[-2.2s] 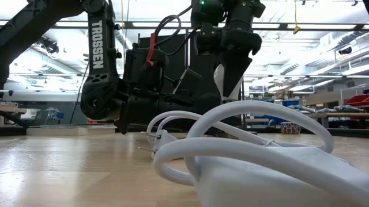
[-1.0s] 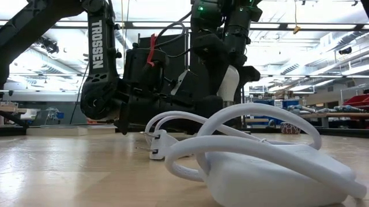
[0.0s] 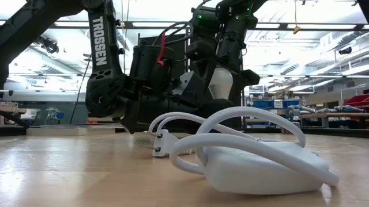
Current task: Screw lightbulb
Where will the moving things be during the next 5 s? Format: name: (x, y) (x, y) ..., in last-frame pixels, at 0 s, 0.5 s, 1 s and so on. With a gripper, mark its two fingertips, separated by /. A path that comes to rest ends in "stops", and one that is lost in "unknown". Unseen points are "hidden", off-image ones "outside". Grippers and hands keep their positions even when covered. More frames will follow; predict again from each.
white light bulb: (220, 84) (225, 83) (224, 82) (228, 81) (233, 79) (236, 78) stops
metal lamp socket base: (221, 122) (223, 122) (224, 123) (229, 123) (234, 123) (238, 124) stops
white power strip with coiled cord: (258, 161) (255, 162) (254, 162) (247, 166) (240, 170) (235, 174) stops
robot's left gripper: (219, 122)/(232, 124) (220, 124)/(233, 125) (220, 125)/(232, 126) (231, 125)/(242, 126) (235, 125)/(246, 125) stops
robot's right gripper: (202, 95)/(225, 106) (203, 92)/(226, 104) (202, 71)/(217, 86) (241, 51)/(224, 62) (261, 63)/(234, 65) (264, 85)/(233, 86) (256, 87)/(222, 85) (254, 91)/(216, 88) (251, 96)/(213, 94) (248, 97)/(219, 95) (246, 97)/(222, 97)

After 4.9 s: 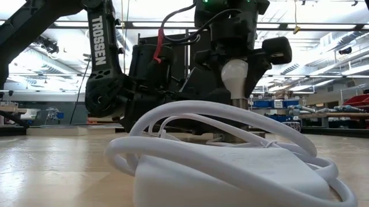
white power strip with coiled cord: (232, 175) (233, 174) (234, 172) (235, 171) (235, 170) (235, 170) (235, 170) (235, 170) (234, 171) (233, 172) (231, 167)
robot's left gripper: (236, 126)/(247, 125) (231, 125)/(242, 125) (231, 125)/(242, 125) (230, 125)/(242, 125) (230, 125)/(242, 125) (231, 125)/(242, 125) (231, 125)/(242, 125) (231, 125)/(242, 125) (230, 125)/(242, 125) (229, 128)/(240, 128) (224, 128)/(236, 127)
robot's right gripper: (247, 96)/(222, 96) (239, 96)/(221, 97) (227, 95)/(225, 99) (218, 94)/(230, 100) (216, 94)/(230, 100) (214, 78)/(229, 92) (227, 42)/(231, 58) (257, 80)/(255, 95) (246, 86)/(240, 98) (242, 85)/(234, 97) (262, 76)/(252, 89)

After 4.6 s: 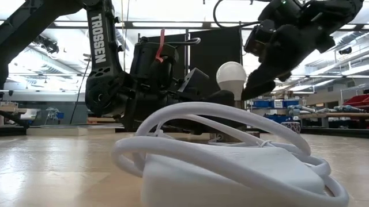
white power strip with coiled cord: (233, 172) (231, 166) (228, 162) (217, 165) (216, 162) (213, 161) (212, 157) (208, 157) (202, 158) (199, 158) (198, 158)
robot's right gripper: (247, 85)/(238, 99) (256, 86)/(250, 94) (233, 93)/(230, 100) (251, 84)/(242, 97) (250, 89)/(245, 98) (232, 89)/(228, 99) (262, 58)/(247, 81) (246, 89)/(243, 98) (234, 92)/(228, 100) (239, 92)/(227, 97) (235, 100)/(218, 101)

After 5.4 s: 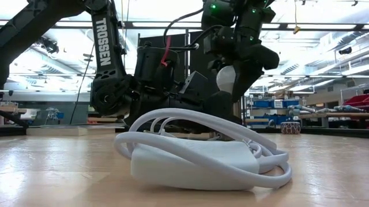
white light bulb: (230, 82) (231, 82) (233, 82) (234, 82) (234, 82) (234, 82) (233, 82) (233, 82) (229, 84) (238, 82) (238, 81)
metal lamp socket base: (230, 123) (231, 123) (233, 123) (234, 123) (234, 123) (234, 123) (234, 123) (234, 123) (229, 122) (238, 123) (239, 123)
white power strip with coiled cord: (198, 158) (197, 158) (195, 158) (194, 159) (194, 159) (194, 159) (193, 159) (192, 159) (202, 154) (183, 157) (180, 158)
robot's left gripper: (229, 130)/(240, 129) (228, 129)/(239, 128) (231, 126)/(243, 125) (231, 126)/(243, 125) (231, 127)/(243, 125) (231, 127)/(243, 126) (231, 128)/(243, 126) (231, 129)/(243, 128) (226, 131)/(238, 130) (235, 131)/(246, 130) (236, 131)/(247, 130)
robot's right gripper: (235, 102)/(220, 101) (233, 99)/(227, 100) (230, 97)/(237, 102) (225, 95)/(234, 102) (221, 78)/(228, 93) (241, 62)/(239, 76) (256, 85)/(249, 99) (241, 86)/(233, 100) (264, 62)/(250, 81) (251, 86)/(243, 94) (246, 92)/(228, 97)

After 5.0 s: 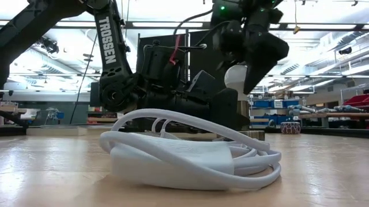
robot's right gripper: (246, 92)/(228, 97) (246, 99)/(229, 100) (243, 100)/(234, 101) (238, 94)/(241, 98) (249, 82)/(249, 93) (253, 89)/(251, 99) (233, 89)/(230, 97) (231, 85)/(227, 96) (229, 92)/(225, 99) (217, 93)/(216, 99) (226, 102)/(224, 109)

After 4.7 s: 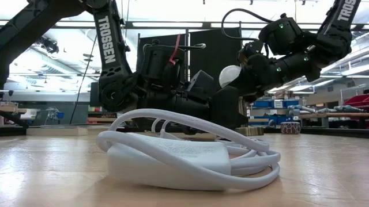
robot's right gripper: (217, 95)/(217, 100) (235, 99)/(229, 107) (238, 96)/(226, 101) (238, 98)/(224, 100) (245, 94)/(225, 97) (241, 95)/(221, 96) (240, 99)/(221, 101) (250, 95)/(230, 98) (245, 88)/(226, 94) (242, 97)/(224, 102) (240, 99)/(226, 103)

